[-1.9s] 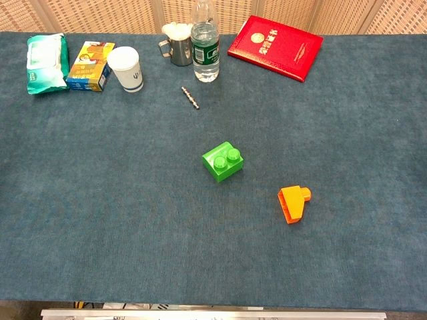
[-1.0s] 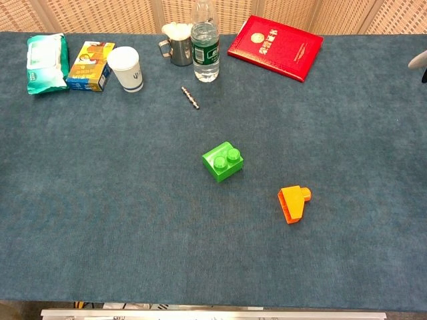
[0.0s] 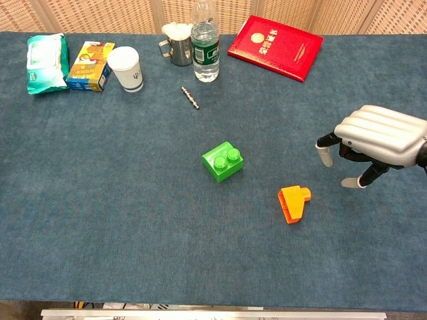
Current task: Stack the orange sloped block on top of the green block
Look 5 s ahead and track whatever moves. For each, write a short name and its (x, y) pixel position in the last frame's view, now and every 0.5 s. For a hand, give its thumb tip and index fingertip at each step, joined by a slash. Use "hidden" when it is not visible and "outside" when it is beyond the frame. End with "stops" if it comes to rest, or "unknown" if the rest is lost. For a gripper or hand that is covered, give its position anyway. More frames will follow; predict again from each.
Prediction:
orange sloped block: (293, 203) (293, 203) (293, 203) (289, 205) (291, 193) (299, 173) (312, 150) (312, 143) (309, 145) (305, 146) (303, 147)
five-fingered robot hand: (342, 183)/(330, 166) (334, 195)/(324, 178) (318, 203)/(309, 186) (302, 204)/(292, 188) (303, 191)/(293, 176) (310, 168)/(297, 157) (319, 141)/(305, 135) (317, 136)/(303, 130) (315, 139)/(299, 132) (312, 136)/(276, 125) (312, 127)/(263, 111)

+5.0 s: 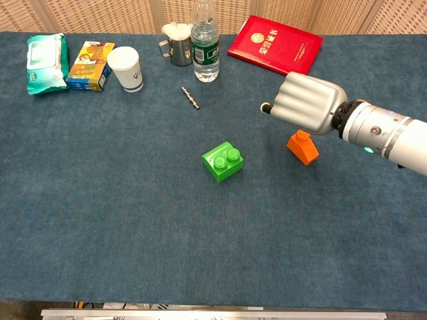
orange sloped block: (303, 147) (303, 147) (303, 147) (297, 149) (292, 153) (290, 156) (290, 156) (290, 156) (287, 153) stops
five-fingered robot hand: (312, 127)/(263, 111) (318, 127)/(281, 99) (336, 131)/(299, 103) (311, 134)/(272, 107) (295, 136)/(257, 108) (303, 139)/(270, 108) (309, 156)/(281, 125) (301, 165)/(275, 135) (297, 158)/(273, 130) (292, 158)/(277, 140) (290, 157)/(278, 143)

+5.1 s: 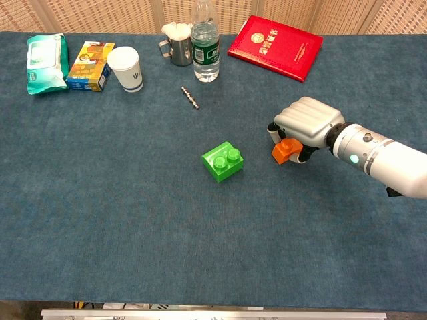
orange sloped block: (286, 151) (267, 141) (246, 140) (234, 150) (231, 154) (227, 155) (226, 157) (228, 158) stops
five-fingered robot hand: (290, 157)/(278, 143) (271, 148)/(258, 133) (250, 147)/(236, 132) (239, 157)/(224, 142) (236, 161)/(221, 147) (232, 162)/(218, 148) (232, 164)/(217, 150) (234, 166)/(219, 152) (236, 168)/(220, 154) (246, 162)/(212, 129) (295, 128)/(263, 84)

